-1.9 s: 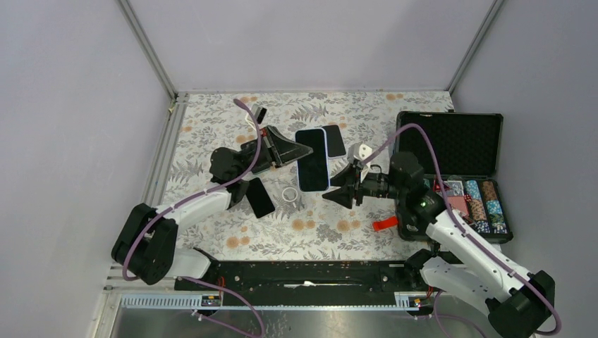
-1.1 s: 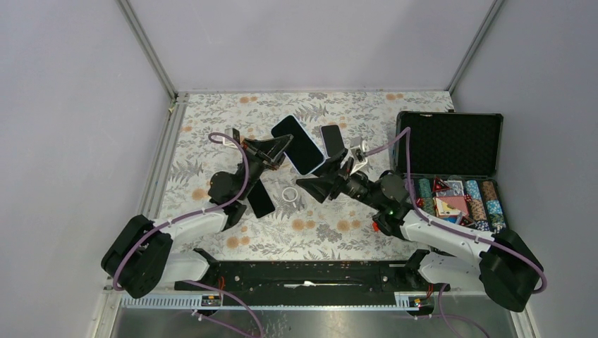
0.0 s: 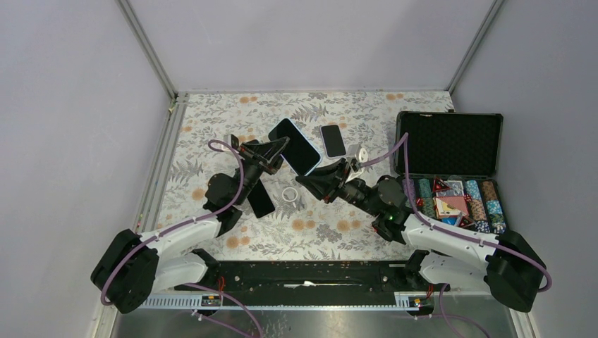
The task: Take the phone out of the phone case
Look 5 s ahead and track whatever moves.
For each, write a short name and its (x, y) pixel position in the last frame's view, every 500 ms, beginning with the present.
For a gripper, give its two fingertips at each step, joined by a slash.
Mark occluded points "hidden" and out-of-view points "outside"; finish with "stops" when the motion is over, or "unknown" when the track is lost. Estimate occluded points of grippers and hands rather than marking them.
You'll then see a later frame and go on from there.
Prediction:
robot's right gripper: (298, 174)/(300, 170) (300, 175)/(302, 171) (305, 180)/(313, 166) (316, 182)/(326, 163) (324, 164)/(327, 157) (324, 165)/(325, 159) (323, 159)/(324, 156) (326, 153)/(330, 149) (336, 161)/(339, 148) (330, 164)/(331, 153) (327, 156)/(328, 152)

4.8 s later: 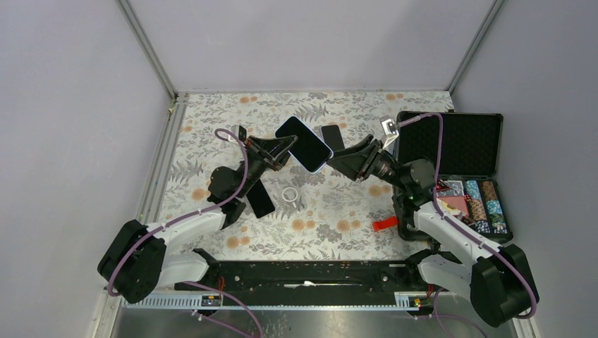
black phone: (305, 144) (305, 145) (306, 146) (310, 153) (324, 176) (335, 193) (338, 199) (339, 205) (340, 207) (332, 205) (322, 203)
light blue phone case: (305, 144) (305, 145) (306, 146) (310, 153) (325, 177) (336, 194) (339, 200) (342, 205) (343, 207) (345, 205) (348, 202)
robot's left gripper: (299, 137)/(298, 136) (295, 132)/(294, 130) (304, 134)/(303, 133) (286, 146)/(290, 142) (289, 164)/(307, 173) (328, 187)/(346, 206) (339, 196)/(347, 204) (342, 200)/(350, 208) (342, 202)/(352, 212) (343, 206)/(351, 213) (334, 198)/(336, 199)
robot's right gripper: (327, 159)/(327, 154) (326, 149)/(327, 148) (316, 146)/(317, 146) (318, 154)/(319, 155) (333, 184)/(335, 185) (342, 194)/(343, 195) (344, 200)/(345, 201) (346, 205)/(348, 206) (348, 209)/(350, 210) stops

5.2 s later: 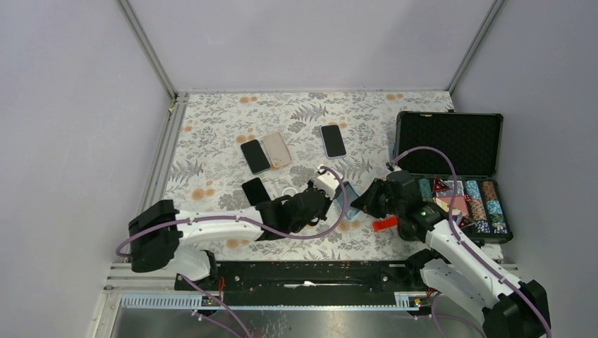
black phone: (320, 203) (292, 201) (299, 202) (314, 197) (329, 193) stops
light blue phone case: (349, 201) (354, 190) (354, 178) (356, 180) (357, 183) stops
robot's left gripper: (330, 194)/(331, 195) (304, 179)/(306, 180) (308, 183)/(310, 184) (324, 185)/(326, 186) (338, 189)/(338, 191) (334, 207)/(336, 213) (334, 202)/(343, 221) (306, 171)/(331, 188) (291, 176)/(315, 186) (285, 178)/(307, 188) (280, 183)/(299, 194)
robot's right gripper: (352, 204)/(354, 205) (359, 194)/(361, 195) (359, 180)/(364, 183) (365, 179)/(385, 188) (376, 180)/(397, 190) (384, 180)/(406, 191) (379, 182)/(400, 192) (356, 162)/(377, 169) (336, 147)/(358, 147) (335, 155)/(357, 155) (334, 156)/(356, 157)

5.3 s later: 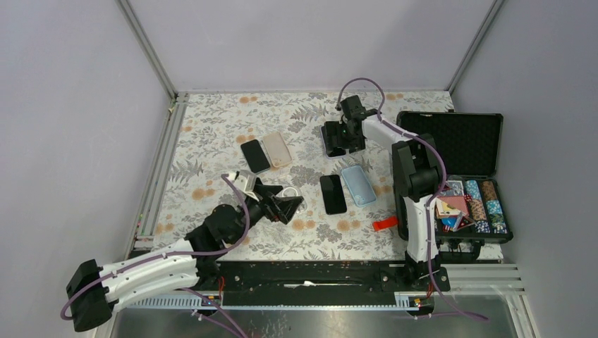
phone in lilac case: (333, 141) (333, 141) (333, 141) (333, 141) (329, 152) (324, 159) (325, 163) (327, 164) (325, 164) (308, 145) (293, 138)
robot's left gripper: (283, 187)/(302, 197) (285, 188)/(305, 198) (282, 184)/(302, 194) (282, 184)/(302, 194) (285, 183)/(304, 185) (307, 172)/(316, 160) (317, 166)/(320, 151) (320, 160)/(322, 154) (319, 159)/(320, 158) (301, 135)/(302, 134) (288, 129)/(289, 129)
robot's right gripper: (328, 153)/(349, 152) (325, 155)/(344, 152) (324, 155)/(345, 152) (325, 157)/(343, 154) (324, 169)/(342, 168) (320, 168)/(337, 171) (321, 171)/(337, 175) (323, 174)/(339, 176) (323, 175)/(343, 175) (323, 167)/(339, 165) (309, 178)/(315, 170)

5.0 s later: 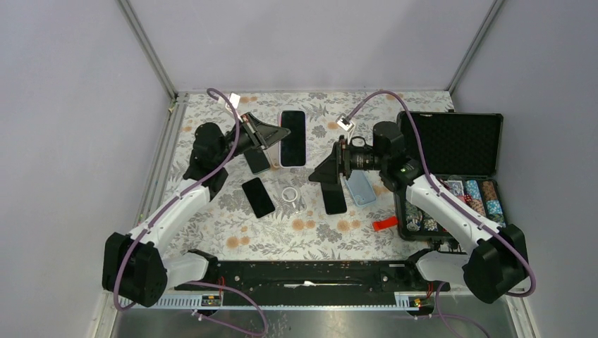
phone in lilac case: (292, 138) (292, 142) (292, 145) (291, 145) (290, 147) (290, 150) (289, 147) (279, 138) (271, 136) stops
robot's left gripper: (288, 130)/(289, 130) (289, 134)/(289, 134) (289, 135)/(288, 135) (288, 135)/(288, 136) (286, 137)/(286, 138) (289, 139)/(288, 140) (287, 137)/(287, 137) (274, 129)/(274, 129) (264, 128)/(264, 128) (261, 127)/(260, 127) (264, 132)/(263, 131)
robot's right gripper: (309, 177)/(315, 170) (308, 175)/(308, 173) (303, 187)/(303, 179) (301, 176)/(302, 170) (300, 174)/(300, 174) (304, 178)/(304, 178) (308, 186)/(310, 177) (279, 194)/(285, 173) (260, 176)/(268, 160) (261, 167)/(263, 162) (264, 169)/(268, 164)

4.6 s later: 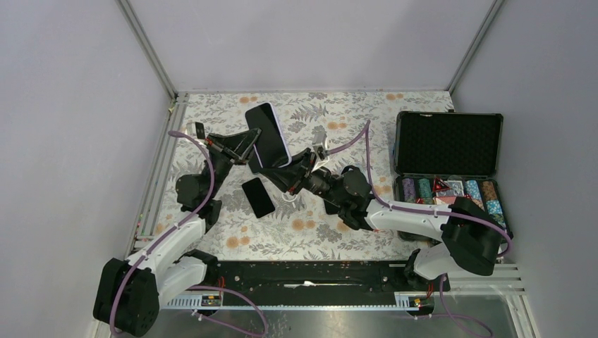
phone in lilac case: (267, 135) (272, 137) (276, 139) (279, 140) (279, 138) (275, 147) (277, 159) (285, 173) (285, 179) (277, 156) (277, 148)
robot's left gripper: (261, 128)/(260, 127) (264, 133)/(263, 131) (267, 135)/(266, 133) (271, 136)/(270, 134) (269, 131)/(268, 131) (267, 133)/(266, 133) (271, 148)/(269, 150) (277, 163)/(277, 168) (279, 162)/(279, 163) (264, 137)/(263, 137) (261, 133)/(260, 132)
robot's right gripper: (261, 167)/(263, 162) (265, 169)/(268, 164) (269, 170)/(272, 165) (277, 172)/(281, 164) (280, 176)/(287, 160) (278, 167)/(284, 153) (277, 157)/(278, 156) (285, 174)/(285, 173) (285, 183)/(287, 172) (290, 180)/(289, 168) (287, 181)/(286, 167)

